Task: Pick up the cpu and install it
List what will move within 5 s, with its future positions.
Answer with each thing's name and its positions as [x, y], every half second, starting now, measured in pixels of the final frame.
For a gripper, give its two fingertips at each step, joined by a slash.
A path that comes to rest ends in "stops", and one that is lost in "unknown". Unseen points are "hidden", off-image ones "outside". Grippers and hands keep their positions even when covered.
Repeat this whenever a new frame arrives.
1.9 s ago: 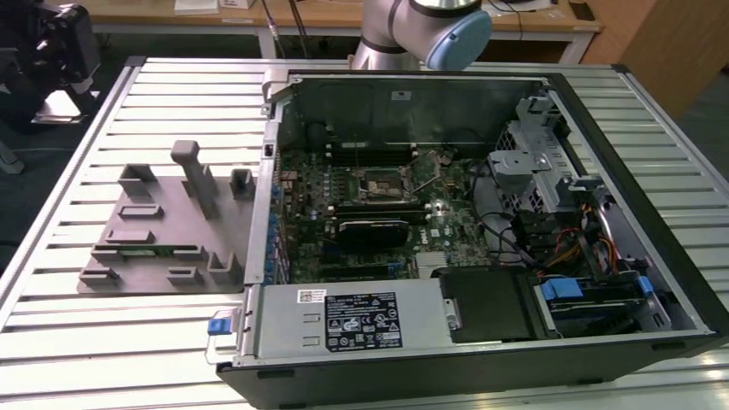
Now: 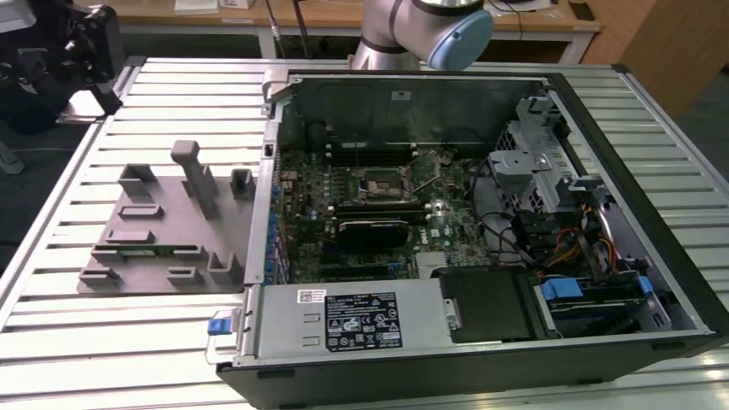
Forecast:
square silver CPU: [83, 106] [89, 106] [96, 106] [102, 106] [109, 106] [115, 106] [122, 105] [129, 105] [135, 105] [141, 105] [146, 105]
gripper: [118, 119]/[75, 119] [124, 119]/[81, 119] [130, 119]/[87, 119] [136, 119]/[93, 119] [141, 119]/[99, 119] [147, 119]/[105, 119] [154, 119]/[112, 119] [161, 119]/[119, 119] [167, 119]/[125, 119] [173, 119]/[131, 119] [178, 119]/[136, 119]

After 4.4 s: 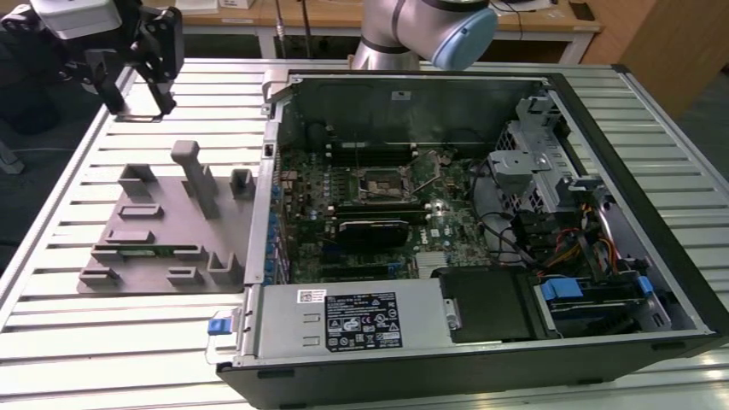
square silver CPU: [140, 105] [145, 105] [150, 105] [155, 105] [160, 105] [165, 105] [170, 105] [175, 105] [180, 105] [185, 105] [190, 105]
gripper: [172, 119]/[130, 119] [177, 119]/[135, 119] [182, 119]/[140, 119] [186, 119]/[145, 119] [191, 119]/[150, 119] [197, 119]/[155, 119] [201, 119]/[160, 119] [206, 119]/[164, 119] [210, 119]/[168, 119] [214, 119]/[173, 119] [220, 119]/[178, 119]

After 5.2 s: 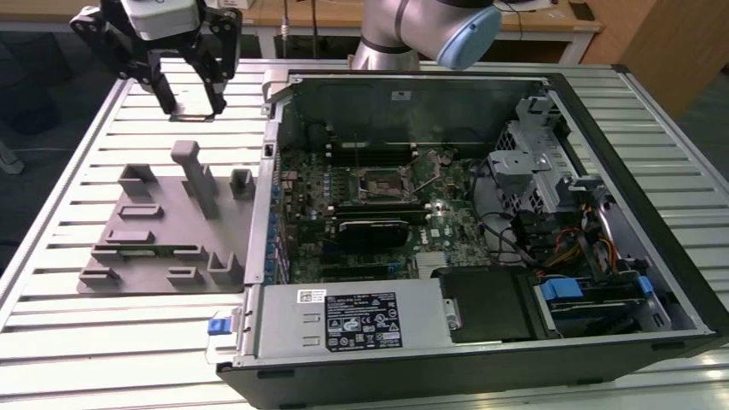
square silver CPU: [193, 105] [201, 105] [210, 105] [218, 105] [228, 105] [238, 105] [249, 105] [260, 105] [272, 105] [286, 106] [298, 106]
gripper: [222, 119]/[181, 119] [229, 119]/[188, 119] [238, 119]/[197, 119] [248, 119]/[207, 119] [257, 119]/[216, 119] [266, 119]/[225, 119] [275, 119]/[235, 119] [286, 119]/[246, 119] [298, 120]/[258, 120] [311, 120]/[271, 120] [324, 121]/[284, 121]

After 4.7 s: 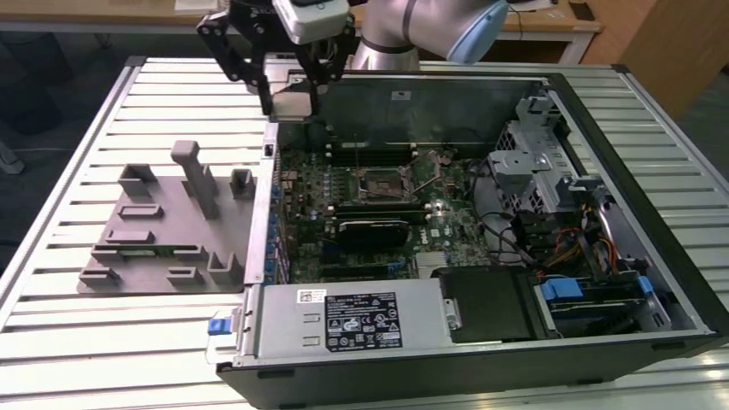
square silver CPU: [292, 106] [303, 107] [314, 108] [323, 111] [331, 113] [339, 115] [348, 118] [355, 122] [361, 126] [367, 130] [374, 134]
gripper: [316, 121]/[276, 120] [328, 121]/[288, 121] [338, 122]/[298, 122] [345, 125]/[306, 124] [354, 127]/[315, 127] [362, 130]/[324, 129] [369, 132]/[332, 132] [376, 136]/[339, 135] [381, 140]/[344, 140] [386, 144]/[350, 143] [393, 148]/[357, 148]

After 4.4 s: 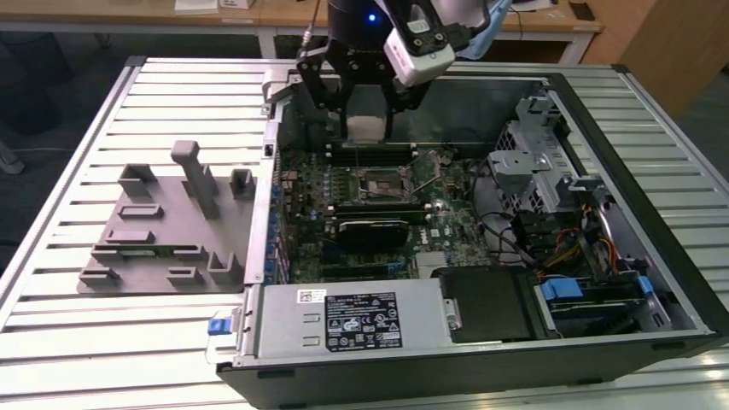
square silver CPU: [366, 129] [372, 133] [379, 138] [386, 143] [390, 147] [390, 149] stops
gripper: [385, 143]/[348, 143] [392, 147]/[356, 147] [398, 152]/[363, 151] [404, 156]/[369, 156] [406, 159]/[372, 159] stops

